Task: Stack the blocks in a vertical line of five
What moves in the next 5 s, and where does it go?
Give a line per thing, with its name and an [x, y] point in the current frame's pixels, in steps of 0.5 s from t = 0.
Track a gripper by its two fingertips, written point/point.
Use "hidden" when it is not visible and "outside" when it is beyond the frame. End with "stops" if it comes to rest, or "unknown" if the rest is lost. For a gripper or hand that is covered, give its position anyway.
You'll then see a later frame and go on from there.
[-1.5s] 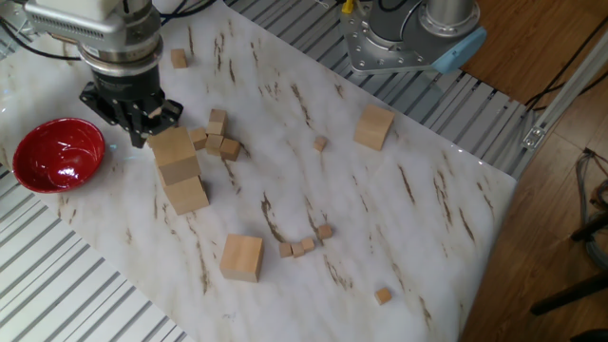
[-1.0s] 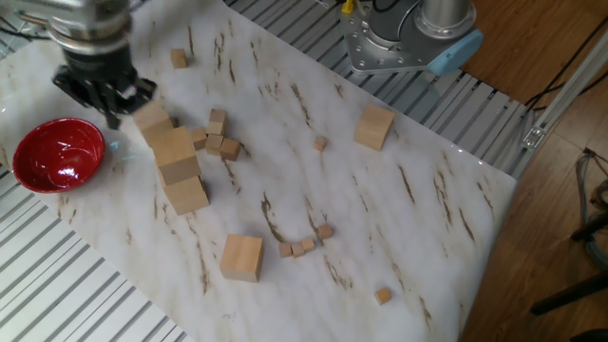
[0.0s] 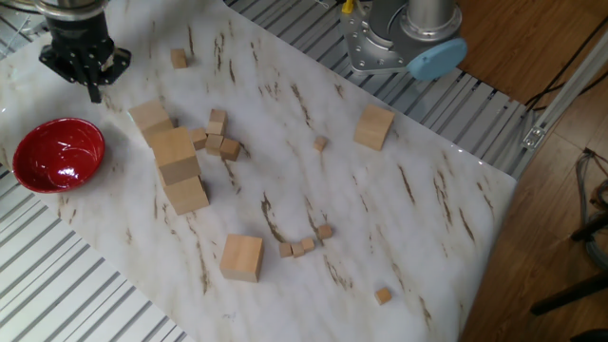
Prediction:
gripper: [107, 100]/[93, 100] [142, 109]/[89, 112] [152, 116]/[101, 125] [162, 104]/[114, 116] [165, 115]/[120, 126] [163, 121]/[119, 132] [162, 121]/[120, 131] [163, 119]/[123, 130] [169, 112]/[127, 124] [176, 114]/[136, 126] [170, 118]/[139, 127]

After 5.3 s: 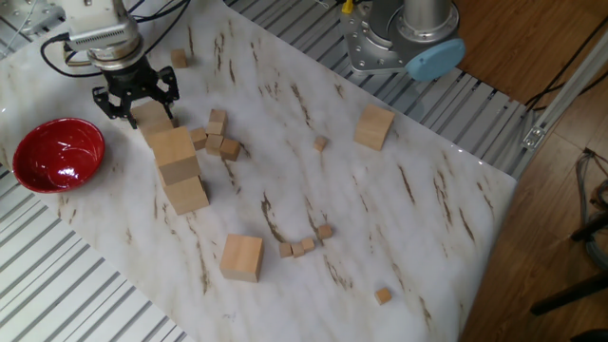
large wooden cube: [153, 123] [147, 121] [141, 113] [122, 107] [99, 102] [84, 109] [79, 121] [81, 113] [90, 91] [114, 89] [138, 112]
gripper: [164, 120]/[140, 127] [156, 122]/[145, 124] [144, 114]/[143, 114] [124, 106]/[123, 106] [98, 96]/[97, 96] [87, 101]/[86, 101] [80, 115]/[79, 115] [83, 115]/[82, 115] [89, 87]/[88, 87] [109, 78]/[109, 78] [139, 102]/[138, 102]

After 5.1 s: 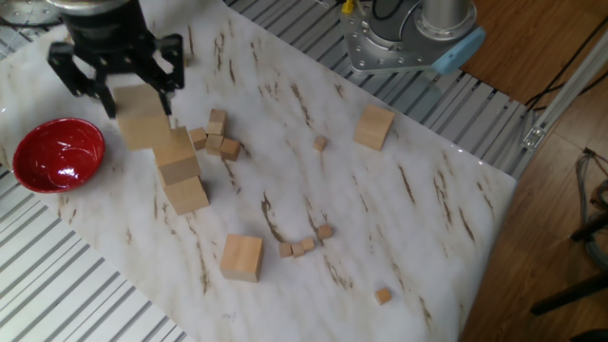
large wooden cube: [143, 117] [148, 125] [161, 124] [173, 117] [177, 114] [170, 114] [166, 122] [162, 129] stops
gripper: [143, 109]/[142, 109] [151, 119]/[150, 119] [164, 117]/[163, 117] [175, 111]/[174, 111] [179, 109]/[178, 109] [173, 109]/[172, 109] [163, 115]/[162, 115] [165, 124]/[163, 124] [167, 125]/[164, 126] stops

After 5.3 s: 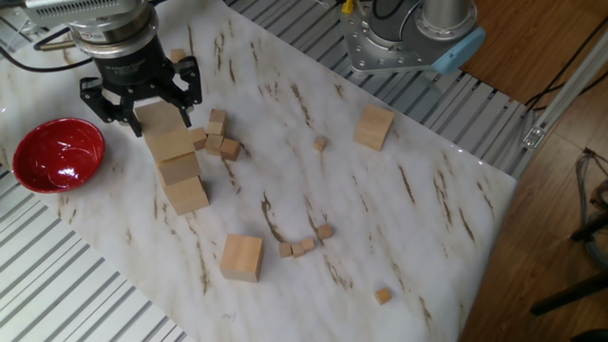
gripper: [172, 125]/[161, 127] [174, 125]/[158, 129] [177, 126]/[158, 131] [177, 123]/[157, 129] [179, 119]/[154, 126] [181, 119]/[155, 126] [186, 117]/[152, 127] [189, 116]/[151, 128] [189, 115]/[148, 129] [190, 114]/[147, 128] [194, 108]/[135, 128]

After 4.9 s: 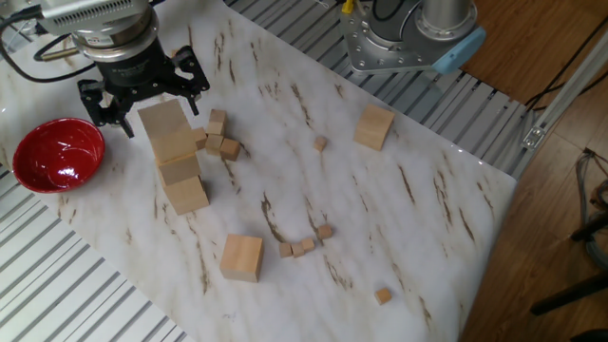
gripper: [194, 108]/[136, 128] [194, 108]/[134, 128] [206, 125]/[144, 141] [227, 138]/[167, 149] [234, 148]/[188, 155] [207, 154]/[206, 154] [213, 156]/[210, 156] [228, 168]/[225, 168] [234, 175]/[231, 175] [243, 183]/[241, 183] [247, 211]/[243, 211]

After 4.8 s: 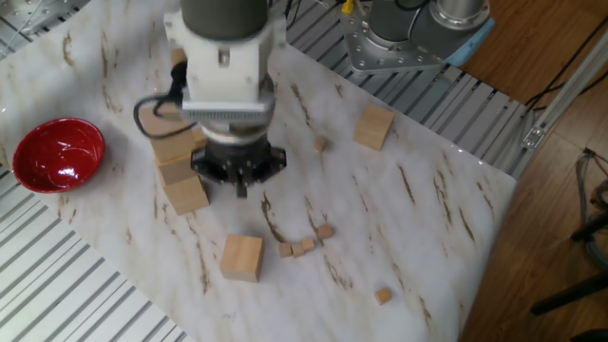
large wooden cube: [242, 258] [242, 258] [242, 258] [242, 258] [242, 258] [242, 258] [242, 258] [242, 258] [242, 258] [241, 258] [233, 246]
gripper: [245, 188]/[243, 188] [248, 226]/[238, 226] [247, 246]/[213, 245] [258, 246]/[206, 249] [259, 243]/[205, 245] [266, 246]/[212, 246] [268, 252]/[216, 250] [272, 259]/[220, 255] [264, 263]/[222, 257] [255, 264]/[231, 260] [247, 256]/[226, 250]

